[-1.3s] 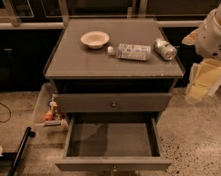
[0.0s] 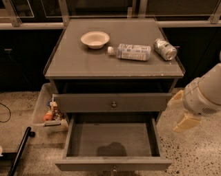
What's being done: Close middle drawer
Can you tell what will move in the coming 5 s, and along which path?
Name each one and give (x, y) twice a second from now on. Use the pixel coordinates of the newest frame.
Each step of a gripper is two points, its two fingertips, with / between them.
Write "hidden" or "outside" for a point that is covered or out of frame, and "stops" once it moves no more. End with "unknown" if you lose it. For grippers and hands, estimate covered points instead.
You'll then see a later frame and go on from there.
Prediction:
robot gripper: (168, 105)/(175, 130) (169, 109)/(172, 121) (169, 116)/(169, 124) (156, 129)/(157, 134) (150, 136)/(151, 139) (147, 142)/(148, 145) (142, 153)/(142, 156) (136, 164)/(137, 168) (133, 168)/(134, 172) stops

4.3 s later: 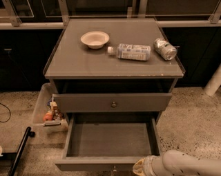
gray drawer with metal knob: (114, 143) (114, 143) (113, 140) (113, 136) (113, 133) (113, 130) (113, 125) (113, 124) (113, 123) stops
robot gripper: (133, 168)/(134, 172) (133, 168)/(134, 172) (134, 162)/(134, 172) (135, 153)/(135, 171) (137, 147)/(137, 159) (138, 141)/(139, 143) (139, 135)/(139, 138) (139, 136)/(139, 139) (140, 127)/(141, 145) (142, 118)/(142, 151) (144, 121)/(146, 155)

